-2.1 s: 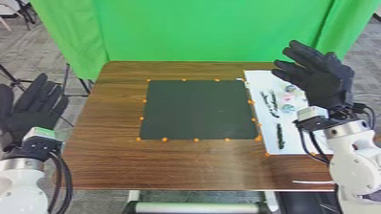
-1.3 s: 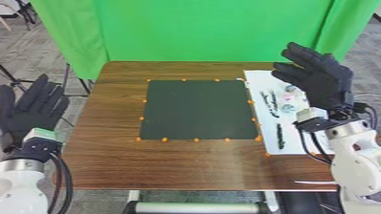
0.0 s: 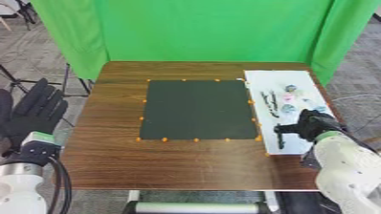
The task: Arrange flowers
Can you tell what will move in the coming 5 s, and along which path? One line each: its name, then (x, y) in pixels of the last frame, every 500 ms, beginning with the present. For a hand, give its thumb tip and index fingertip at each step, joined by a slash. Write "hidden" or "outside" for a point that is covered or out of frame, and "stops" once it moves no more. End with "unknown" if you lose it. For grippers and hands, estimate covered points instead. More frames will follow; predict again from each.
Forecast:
dark green leafy stem: (280, 136) (280, 136) (282, 136) (285, 135) (288, 135) (252, 112) (198, 105) (169, 121) (168, 125) stops
left robot hand: (3, 90)/(44, 79) (6, 92)/(47, 82) (9, 92)/(50, 83) (11, 92)/(52, 82) (14, 92)/(54, 82) (3, 93)/(47, 83) (4, 92)/(48, 83) (17, 87)/(59, 80) (34, 86)/(71, 79) (29, 87)/(68, 80) (25, 89)/(65, 81)
right robot hand: (275, 129)/(299, 128) (271, 140)/(285, 134) (275, 141)/(283, 139) (279, 139)/(286, 141) (284, 136)/(288, 144) (248, 113)/(252, 119) (193, 107)/(198, 114) (166, 123)/(170, 129) (166, 129)/(171, 133) (166, 130)/(173, 130) (165, 131)/(176, 128)

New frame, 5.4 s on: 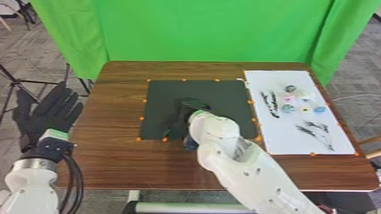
branched green sprig: (316, 134) hidden (316, 134) (316, 134) (316, 135) (317, 136) (315, 136) (315, 134) (306, 120) (268, 105) (212, 113)
left robot hand: (21, 90)/(63, 82) (5, 92)/(48, 84) (2, 94)/(45, 85) (6, 94)/(48, 85) (10, 94)/(50, 86) (12, 94)/(52, 86) (13, 94)/(53, 86) (14, 95)/(53, 87) (14, 96)/(53, 88) (16, 96)/(56, 88) (36, 87)/(72, 81)
right robot hand: (165, 132)/(177, 125) (236, 106)/(251, 104) (309, 111)/(330, 109) (317, 129)/(337, 123) (314, 141)/(327, 134) (317, 142)/(321, 139) (315, 141)/(320, 139) (319, 138)/(323, 137) (310, 121)/(315, 124) (270, 102)/(276, 108) (214, 110)/(220, 115)

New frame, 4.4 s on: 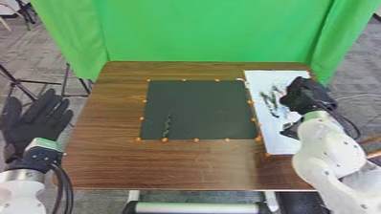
branched green sprig: (279, 103) (223, 111) (196, 121) (191, 125) stops
left robot hand: (12, 97)/(52, 90) (32, 89)/(69, 82) (45, 84)/(80, 78) (52, 83)/(85, 79) (55, 84)/(89, 80) (54, 86)/(88, 82) (52, 87)/(86, 83) (47, 88)/(82, 83) (45, 89)/(80, 84) (47, 90)/(82, 85) (49, 90)/(83, 85)
right robot hand: (281, 101)/(288, 106) (225, 108)/(231, 114) (199, 121)/(203, 125) (193, 127)/(198, 130) (189, 126)/(196, 129) (184, 126)/(195, 127) (188, 120)/(201, 118) (234, 105)/(247, 103) (262, 94)/(276, 94) (261, 100)/(274, 98) (263, 106)/(271, 106)

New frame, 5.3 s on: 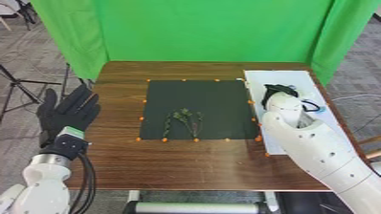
dark forked stem: (270, 104) (260, 106) (250, 109) (229, 122) (227, 124) stops
pale blue flower: hidden hidden (288, 108) (288, 108) (288, 108) (288, 108) hidden hidden (285, 107) (268, 102) (250, 96)
left robot hand: (51, 90)/(84, 86) (50, 92)/(84, 87) (50, 94)/(84, 88) (54, 92)/(88, 87) (52, 92)/(85, 87) (51, 93)/(84, 87) (51, 95)/(84, 89) (52, 94)/(84, 89) (52, 93)/(84, 88) (47, 92)/(81, 86) (43, 91)/(79, 85)
right robot hand: (264, 108)/(270, 109) (256, 109)/(261, 112) (247, 111)/(252, 116) (226, 127)/(230, 131) (224, 130)/(229, 132) (221, 125)/(233, 126) (251, 105)/(264, 106) (270, 111)/(277, 107) (281, 115)/(285, 106) (266, 107)/(268, 99) (250, 99)/(251, 92)

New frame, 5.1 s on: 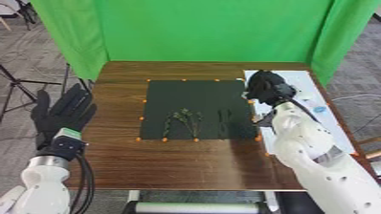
pale blue flower: (247, 95) (217, 104) (187, 114) (157, 123) stops
left robot hand: (42, 91)/(78, 84) (46, 91)/(81, 85) (50, 91)/(84, 86) (54, 92)/(86, 87) (46, 92)/(80, 86) (40, 92)/(75, 87) (19, 95)/(57, 87) (10, 97)/(49, 87) stops
right robot hand: (246, 97)/(248, 90) (216, 106)/(216, 99) (187, 115)/(185, 107) (157, 124)/(153, 116) (158, 125)/(153, 116) (163, 120)/(156, 109) (224, 87)/(228, 74) (277, 99)/(283, 88) (295, 111)/(300, 101) (299, 119)/(303, 109) (299, 121)/(300, 113)

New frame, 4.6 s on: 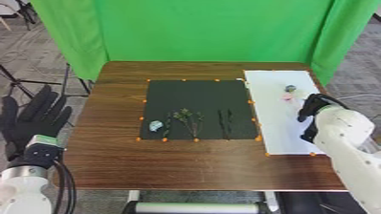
white flower: (305, 109) hidden hidden hidden hidden (181, 97) (170, 106) (166, 110) stops
left robot hand: (8, 97)/(48, 86) (9, 97)/(49, 87) (10, 99)/(49, 89) (18, 97)/(56, 88) (26, 95)/(63, 87) (34, 94)/(69, 86) (41, 92)/(76, 86) (44, 91)/(79, 84) (44, 90)/(79, 84) (42, 92)/(77, 85) (39, 94)/(75, 87)
right robot hand: (299, 120)/(303, 110) (299, 122)/(299, 114) (298, 121)/(297, 115) (257, 112)/(256, 105) (215, 102)/(215, 96) (180, 97)/(179, 90) (170, 106)/(168, 99) (166, 110)/(164, 102) (169, 112)/(163, 102) (175, 108)/(169, 96) (181, 103)/(177, 88)

